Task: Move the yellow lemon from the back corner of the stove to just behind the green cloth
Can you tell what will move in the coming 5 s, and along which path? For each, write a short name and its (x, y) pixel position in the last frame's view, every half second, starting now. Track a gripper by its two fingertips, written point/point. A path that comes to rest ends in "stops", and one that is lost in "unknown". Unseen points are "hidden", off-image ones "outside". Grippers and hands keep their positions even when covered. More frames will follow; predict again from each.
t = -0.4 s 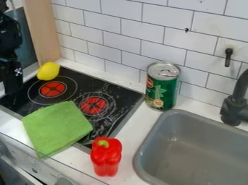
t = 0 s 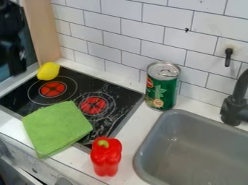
yellow lemon: (48, 71) (48, 71) (48, 71) (48, 71) (48, 71) (47, 73) (45, 75) (36, 79) (27, 83) (27, 88) (27, 93)
black robot gripper: (19, 74)/(1, 65) (31, 69)/(14, 61) (43, 63)/(27, 57) (49, 66)/(33, 60) (51, 73)/(36, 66) (50, 76)/(35, 70) (49, 80)/(35, 74) (40, 84)/(25, 77) (31, 88)/(15, 81) (31, 93)/(15, 86) (31, 98)/(15, 91)

